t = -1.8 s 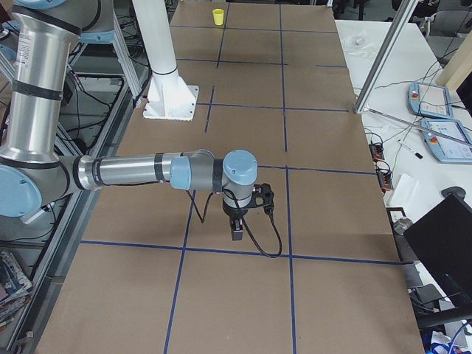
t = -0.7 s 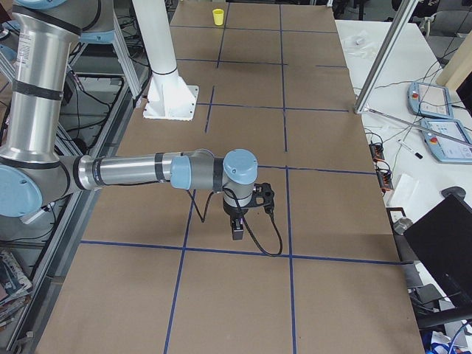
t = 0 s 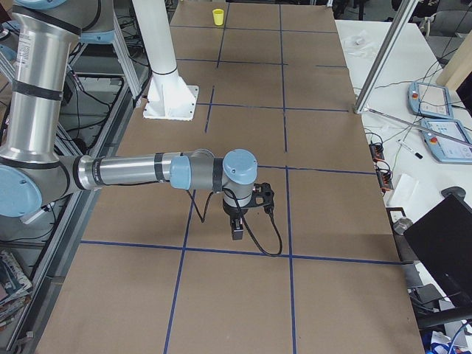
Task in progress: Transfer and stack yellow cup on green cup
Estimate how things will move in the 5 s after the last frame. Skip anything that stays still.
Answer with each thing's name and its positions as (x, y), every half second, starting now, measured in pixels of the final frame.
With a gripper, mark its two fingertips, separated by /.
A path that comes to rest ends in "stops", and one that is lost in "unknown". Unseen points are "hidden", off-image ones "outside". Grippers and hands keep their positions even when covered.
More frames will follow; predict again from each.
robot's left gripper: outside outside/(251, 7) outside/(247, 4) outside/(240, 5) (224, 1)/(237, 4) (219, 10)/(232, 11) (214, 16)/(226, 17) (211, 19)/(222, 22) (211, 17)/(222, 20) (211, 16)/(222, 19) (214, 14)/(222, 17)

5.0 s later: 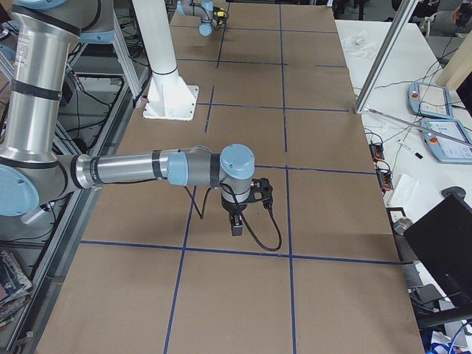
yellow cup: (219, 15) (221, 10) hidden hidden hidden hidden hidden hidden (303, 27) (296, 46) hidden
robot's left gripper: (214, 14)/(222, 16) (215, 9)/(223, 11) (219, 5)/(227, 8) (233, 2)/(240, 6) outside/(255, 2) outside outside/(292, 3) (307, 5)/(308, 9) (306, 30)/(304, 35) (299, 52)/(298, 58) (297, 63)/(297, 71)
robot's right gripper: (232, 207)/(235, 232) (232, 207)/(235, 231) (232, 207)/(235, 231) (231, 208)/(234, 233) (231, 208)/(234, 233) (231, 207)/(234, 232) (232, 205)/(236, 230) (238, 197)/(242, 221) (258, 177)/(263, 200) (278, 145)/(281, 166) (283, 110)/(285, 128)

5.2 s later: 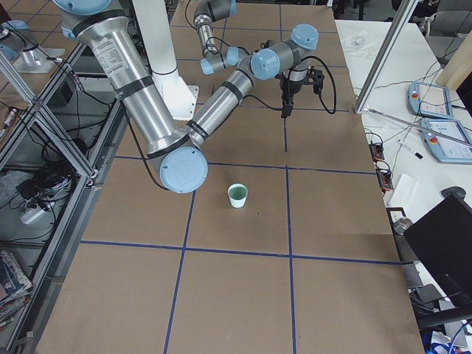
yellow cup: hidden hidden (288, 75) (288, 76) (288, 76) (287, 76) (287, 76) (287, 75) (288, 75) (295, 62) (302, 55)
robot's left gripper: (295, 67)/(296, 75) (293, 71)/(294, 79) (293, 72)/(294, 80) (292, 73)/(293, 81) (291, 73)/(292, 81) (291, 73)/(292, 81) (291, 73)/(292, 81) (291, 73)/(292, 81) (291, 73)/(292, 81) stops
robot's right gripper: (284, 100)/(284, 117) (288, 82)/(288, 97) (298, 67)/(297, 81) (301, 62)/(301, 74) (294, 64)/(297, 75) (287, 70)/(290, 79) (287, 73)/(289, 80) (288, 75)/(289, 80) (289, 77)/(289, 78) (294, 70)/(294, 70) (312, 39)/(312, 40)

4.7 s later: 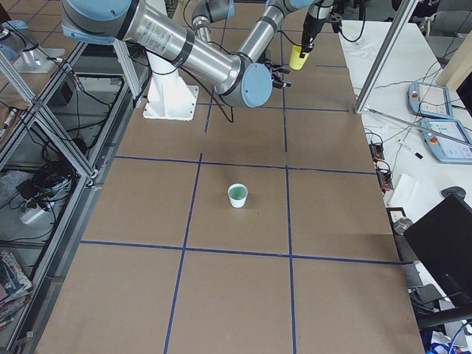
yellow cup: (299, 57) (305, 54) (310, 51) (289, 83) (267, 115) (254, 142) (246, 166) (242, 179) (240, 185) (238, 192) hidden
robot's left gripper: (289, 72)/(290, 83) (288, 73)/(289, 85) (290, 69)/(289, 82) (294, 61)/(291, 72) (294, 62)/(291, 71) (288, 62)/(287, 70) (284, 57)/(284, 65) stops
robot's right gripper: (300, 59)/(301, 59) (317, 35)/(317, 36) (312, 53)/(312, 53) (290, 85)/(290, 85) (270, 115)/(270, 116) (253, 150)/(253, 151) (247, 174)/(247, 175) (246, 185)/(246, 186) (245, 187)/(245, 188) (243, 185)/(244, 190) (243, 177)/(247, 197)

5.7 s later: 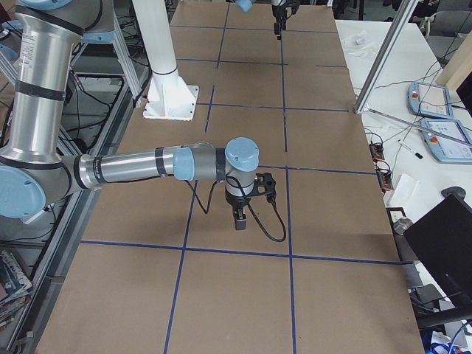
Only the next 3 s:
robot's left gripper: (282, 30)/(278, 39) (274, 4)/(271, 11) outside outside stops

